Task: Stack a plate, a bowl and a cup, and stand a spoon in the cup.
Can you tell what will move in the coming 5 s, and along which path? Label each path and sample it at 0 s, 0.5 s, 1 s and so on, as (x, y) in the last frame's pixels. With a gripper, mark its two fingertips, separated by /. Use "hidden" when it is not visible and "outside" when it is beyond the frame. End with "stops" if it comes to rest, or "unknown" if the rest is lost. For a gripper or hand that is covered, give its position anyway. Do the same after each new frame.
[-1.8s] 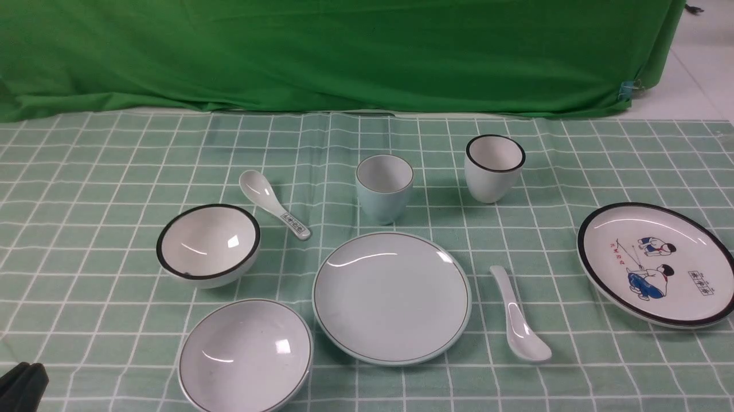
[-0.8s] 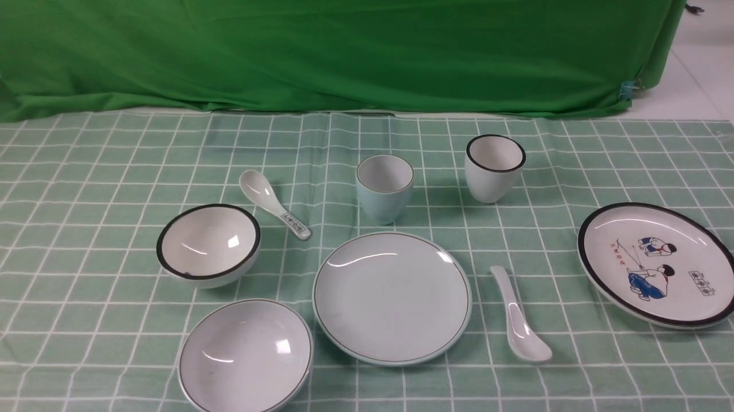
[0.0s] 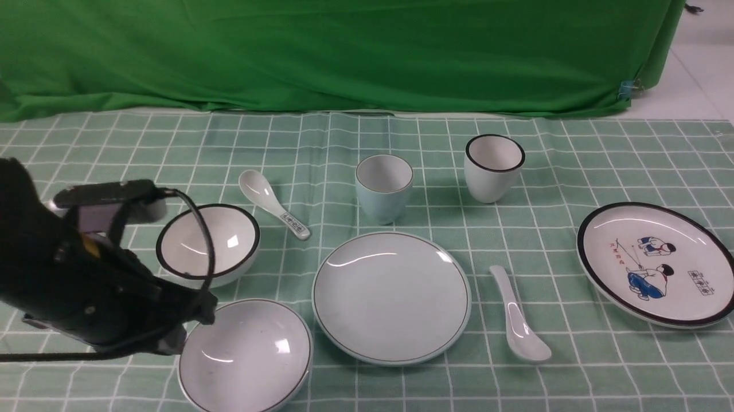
pale blue bowl: (245, 357) (245, 357) (308, 319) (387, 272) (398, 283) stops
pale blue cup: (384, 189) (384, 189) (384, 189) (384, 189) (384, 189) (384, 189) (387, 196) (394, 214) (398, 231) (399, 246) (399, 262)
robot's left gripper: (173, 340)/(173, 340) (176, 338)/(219, 341) (201, 322)/(204, 322) (338, 264)/(341, 264) (350, 273)/(360, 274) (342, 166)/(391, 165) (354, 187)/(389, 186) (370, 123)/(373, 123) (369, 239)/(372, 240) (366, 254)/(371, 255) (325, 205)/(360, 218)
robot's right gripper: outside (716, 315)/(722, 314) (712, 307)/(721, 305) (711, 307)/(724, 304) (710, 307)/(726, 304) (710, 307)/(727, 304) (709, 307)/(728, 304) (709, 308)/(730, 304) (709, 308)/(731, 303) (707, 308)/(731, 303) (616, 268)/(646, 264)

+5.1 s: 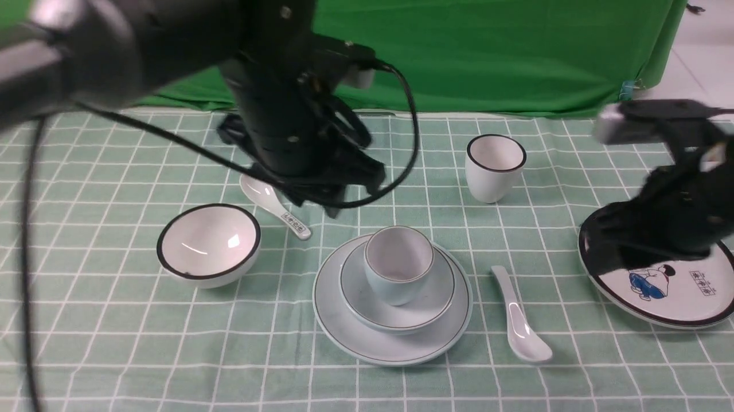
plain pale ceramic spoon: (520, 317) (520, 317) (528, 292) (455, 209) (390, 195) (385, 228) (387, 236) stops
robot's left gripper: (305, 197)/(333, 208) (205, 281)/(206, 281) (155, 312)/(155, 312) (162, 297)/(163, 297) (161, 295)/(162, 295) (164, 291)/(165, 291) (196, 253)/(197, 253) (212, 236)/(213, 236) (151, 271)/(152, 271) (102, 273)/(103, 273) (34, 277)/(35, 278)
robot's right gripper: (588, 264)/(622, 259) (501, 286)/(531, 277) (498, 294)/(510, 290) (420, 116)/(435, 111) (373, 162)/(387, 157) (356, 198)/(381, 186) (538, 188)/(541, 186) outside outside outside outside

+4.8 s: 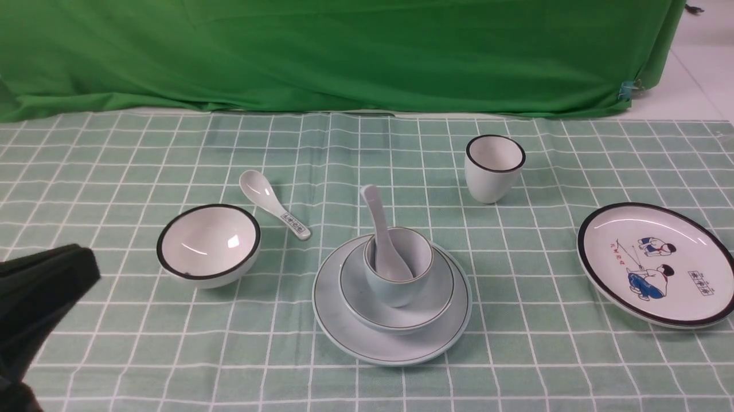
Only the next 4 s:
robot's left gripper: (82, 263)/(83, 263) (16, 344)/(17, 344) (40, 376)/(41, 376) stops

